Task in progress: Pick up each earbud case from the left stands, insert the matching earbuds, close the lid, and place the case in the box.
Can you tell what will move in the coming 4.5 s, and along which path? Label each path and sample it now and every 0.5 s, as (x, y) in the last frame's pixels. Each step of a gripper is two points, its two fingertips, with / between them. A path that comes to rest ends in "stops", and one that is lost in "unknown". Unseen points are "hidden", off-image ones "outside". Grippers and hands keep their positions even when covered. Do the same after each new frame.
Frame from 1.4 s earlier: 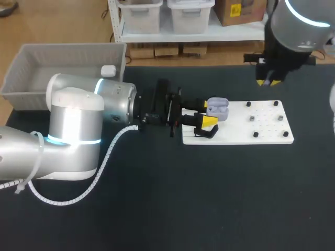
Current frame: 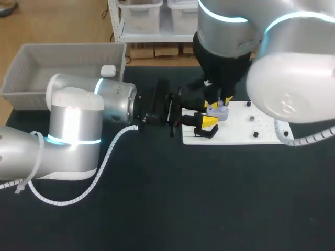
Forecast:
purple earbud: (220, 105) (216, 105) (214, 107) stops
robot's right gripper: (217, 105)/(223, 103) (212, 105)/(218, 102) (211, 108)/(217, 105) (210, 107)/(216, 105) (211, 107)/(217, 105) (211, 108)/(217, 105) (205, 109)/(223, 102) (213, 87)/(251, 80) (226, 87)/(262, 91) (226, 97)/(263, 99)

